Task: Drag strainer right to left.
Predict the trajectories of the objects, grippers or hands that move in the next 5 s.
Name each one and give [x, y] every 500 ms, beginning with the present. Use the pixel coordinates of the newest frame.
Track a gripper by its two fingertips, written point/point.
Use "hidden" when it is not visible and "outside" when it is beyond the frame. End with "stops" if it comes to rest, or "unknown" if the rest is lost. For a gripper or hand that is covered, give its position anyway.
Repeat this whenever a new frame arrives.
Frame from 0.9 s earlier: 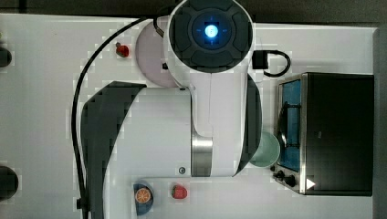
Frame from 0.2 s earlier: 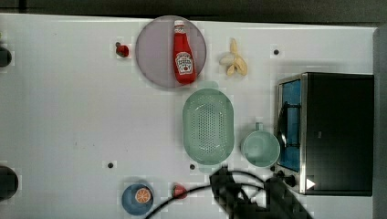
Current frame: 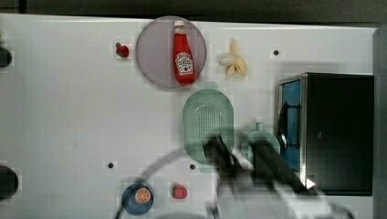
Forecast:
green oval strainer: [208, 126] [208, 126] [208, 126] [208, 126] [208, 126] [190, 125] [163, 130] [139, 130] [124, 128] [112, 126] [94, 127]
gripper: [246, 181]/[217, 146] [218, 157]/[203, 130] [205, 138]/[199, 113] [195, 143]/[191, 119] [192, 141]/[190, 117] [176, 137]/[174, 113] [144, 146]/[144, 121] [120, 143]/[120, 119] [108, 145]/[109, 120] [92, 133]/[94, 109] [72, 140]/[72, 115]

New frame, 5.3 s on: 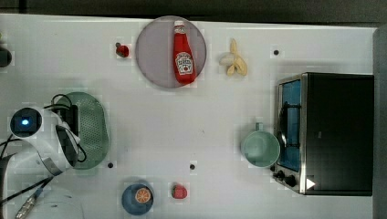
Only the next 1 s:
gripper: [68, 145]/[68, 120] [62, 144]/[61, 119] [95, 130]/[88, 104]

